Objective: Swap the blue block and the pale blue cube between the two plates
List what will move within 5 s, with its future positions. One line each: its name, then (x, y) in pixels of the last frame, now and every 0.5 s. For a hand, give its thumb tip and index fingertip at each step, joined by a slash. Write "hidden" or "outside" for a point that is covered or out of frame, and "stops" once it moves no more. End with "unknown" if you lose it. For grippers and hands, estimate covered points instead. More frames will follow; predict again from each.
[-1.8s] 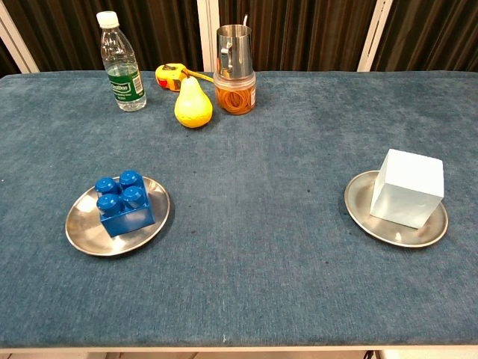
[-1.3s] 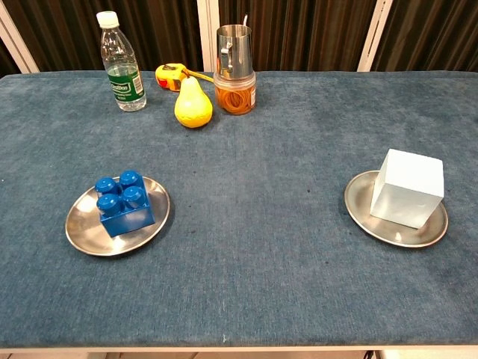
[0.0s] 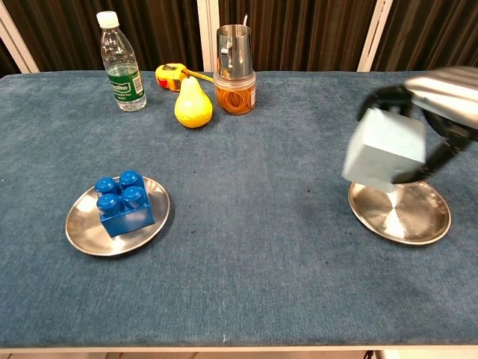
pale blue cube: (385, 150) (286, 145) (244, 156) stops
blue four-stud block: (125, 204) (125, 204) (125, 204) (125, 204) (125, 204) (125, 204) (124, 205) (132, 191) (202, 210) (249, 236) (255, 239)
left robot hand: outside outside outside outside (80, 256)/(105, 142) (131, 238)/(149, 150) (133, 230)/(147, 169) (143, 211)/(152, 163) (213, 235)/(224, 182) (276, 264)/(298, 173) (293, 227)/(315, 110)
right robot hand: (394, 180)/(360, 118) (298, 173)/(261, 106) (297, 181)/(254, 95) (346, 182)/(302, 80) outside outside outside outside outside outside outside

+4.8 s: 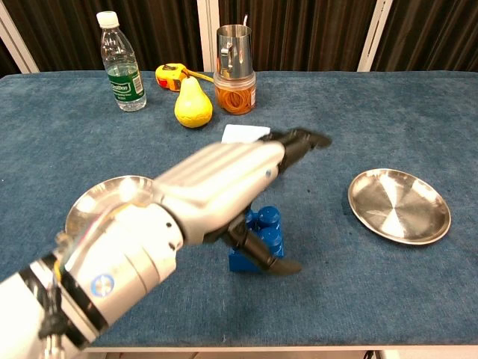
pale blue cube: (244, 157) (244, 157) (244, 157) (231, 145) (154, 161) (97, 187) (105, 185) stops
blue four-stud block: (255, 239) (255, 239) (255, 239) (255, 239) (255, 239) (255, 239) (255, 239) (255, 239) (255, 238) (290, 203) (395, 165)
left robot hand: (300, 268)/(329, 141) (284, 165)/(294, 62) (265, 182)/(275, 109) (258, 164)/(260, 112) (183, 181)/(188, 136) (117, 207)/(129, 151) (78, 203)/(111, 89) outside outside outside outside
right robot hand: outside outside outside outside outside outside (477, 224)/(436, 133) (291, 286)/(239, 182) (252, 271)/(227, 211) (290, 235)/(265, 177) (394, 195)/(368, 138)

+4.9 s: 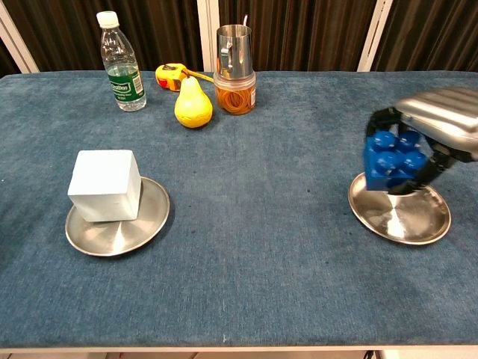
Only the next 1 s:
blue four-stud block: (394, 161) (399, 182) (400, 190)
right robot hand: (390, 191)/(368, 140) (411, 210)/(369, 132) outside

